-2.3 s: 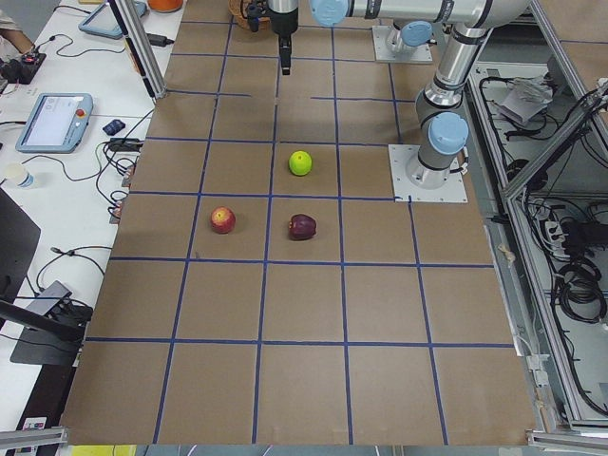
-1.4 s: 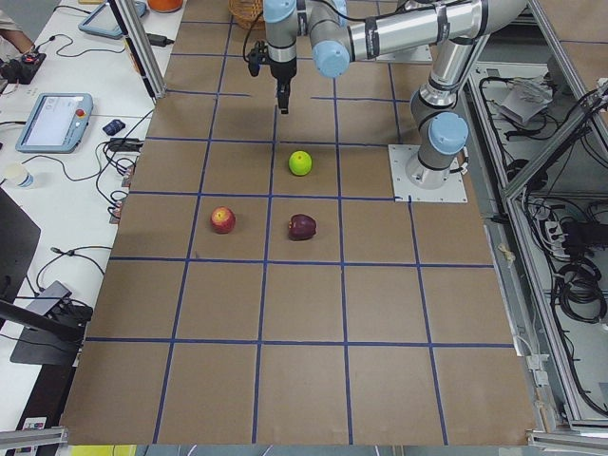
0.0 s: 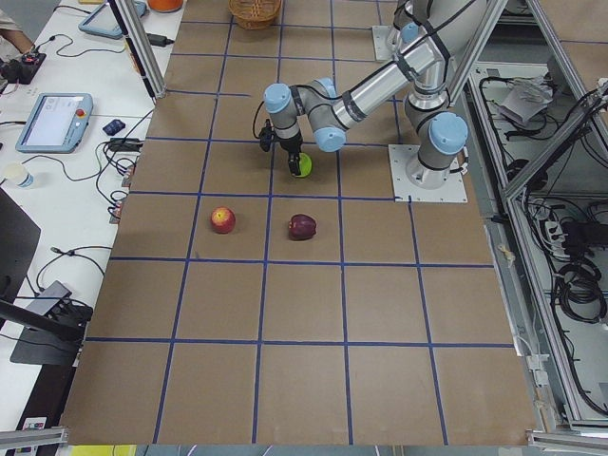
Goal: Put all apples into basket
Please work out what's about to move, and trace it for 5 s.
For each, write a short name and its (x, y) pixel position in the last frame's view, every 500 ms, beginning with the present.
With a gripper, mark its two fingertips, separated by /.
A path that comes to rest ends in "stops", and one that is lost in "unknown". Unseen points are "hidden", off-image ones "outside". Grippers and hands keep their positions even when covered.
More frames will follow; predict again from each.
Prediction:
green apple: (300, 163) (295, 150) (289, 135) (281, 102) (276, 86) (276, 88) (276, 91) hidden hidden hidden (276, 91)
robot's left gripper: (299, 174)/(300, 155) (297, 175)/(298, 157) (289, 146)/(286, 129) (278, 99)/(274, 84) (277, 96)/(274, 81) (278, 96)/(275, 80) (273, 94)/(273, 77) (274, 120)/(277, 102) (281, 166)/(289, 147) (293, 221)/(301, 199) (295, 233)/(303, 211)
robot's right gripper: outside outside outside outside outside (292, 2)/outside (285, 15)/(288, 3) (276, 47)/(280, 34) (272, 71)/(278, 58) (267, 89)/(274, 76) (269, 95)/(276, 81)

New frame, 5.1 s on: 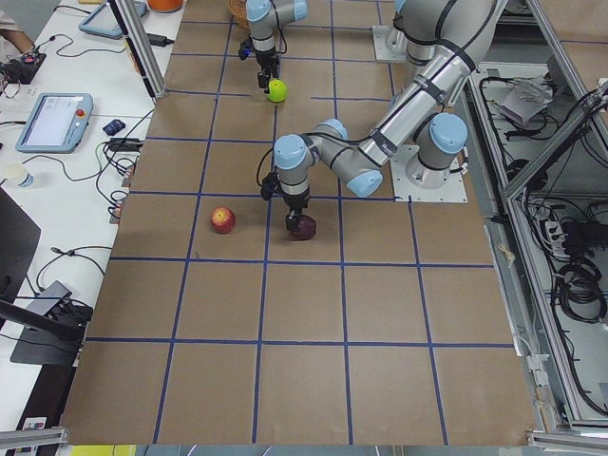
dark red apple: (302, 227) (300, 206) (297, 185) (294, 162) (289, 137) (285, 112) (281, 93) (281, 93) (281, 93) hidden hidden
robot's left gripper: (294, 234)/(302, 212) (292, 236)/(300, 215) (288, 203)/(295, 186) (285, 154)/(287, 137) (279, 114)/(278, 99) (277, 98)/(275, 84) (277, 100)/(275, 84) (271, 93)/(269, 75) (259, 96)/(260, 76) (239, 136)/(245, 115) (221, 186)/(230, 164)
robot's right gripper: (269, 95)/(276, 81) (272, 100)/(279, 85) (273, 100)/(279, 86) (267, 63)/(273, 50) (262, 6)/outside outside outside outside outside outside (265, 1)/outside

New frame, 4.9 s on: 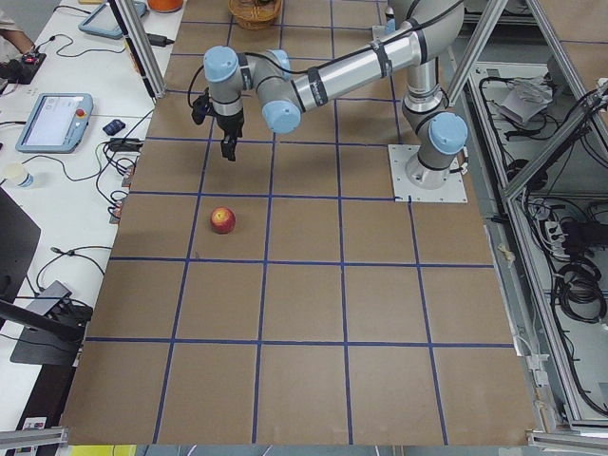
dark red apple: hidden hidden hidden (281, 93) (281, 93) (277, 74) (272, 53) (269, 42) hidden hidden hidden
red-yellow apple: (222, 220) (222, 220) (222, 220) (222, 220) (222, 220) (232, 189) (243, 154) (253, 128) (262, 113) (271, 99) (275, 91)
robot's left gripper: (224, 180)/(232, 158) (214, 212)/(224, 190) (214, 223)/(225, 201) (219, 231)/(228, 209) (221, 230)/(229, 212) (226, 207)/(232, 189) (240, 166)/(243, 149) (252, 132)/(251, 116) (269, 96)/(270, 83) (280, 91)/(282, 79) (276, 91)/(278, 75)
robot's right gripper: outside (267, 31)/(271, 18) (269, 68)/(274, 56) (273, 89)/(279, 77) (275, 97)/(281, 84) (276, 103)/(282, 89) (274, 94)/(280, 83) (264, 43)/(271, 33) (257, 3)/outside stops

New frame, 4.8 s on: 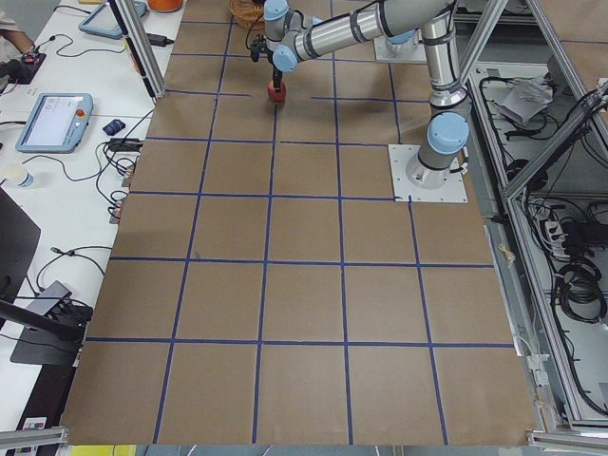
red-yellow apple: (276, 91) (274, 90) (273, 89) (273, 89) (273, 89) (273, 89) (273, 89) (273, 89) (268, 82) (261, 54) (258, 29)
robot's left gripper: (278, 93)/(280, 78) (276, 87)/(278, 71) (285, 79)/(286, 62) (296, 73)/(296, 54) (300, 66)/(299, 47) (302, 64)/(301, 45) (290, 68)/(292, 49) (275, 65)/(277, 45) (272, 68)/(274, 48) (280, 74)/(280, 54) (286, 75)/(286, 55)
robot's right gripper: (256, 3)/outside (257, 4)/outside outside (258, 10)/outside (259, 41)/(266, 29) (262, 73)/(270, 61) (267, 91)/(275, 78) (270, 98)/(278, 84) (267, 97)/(273, 86) (257, 69)/(264, 58) (255, 25)/(260, 14)

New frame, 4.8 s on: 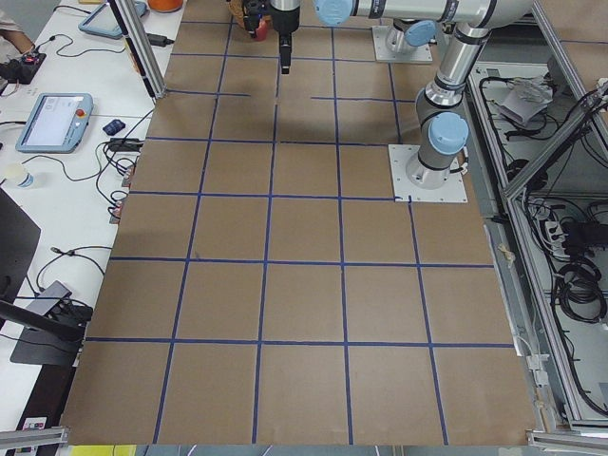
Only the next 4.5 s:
robot's right gripper: (255, 42)/(261, 31) (257, 11)/(259, 0) (253, 7)/outside (256, 16)/(256, 4) (259, 16)/(260, 3) (263, 3)/outside outside outside outside outside

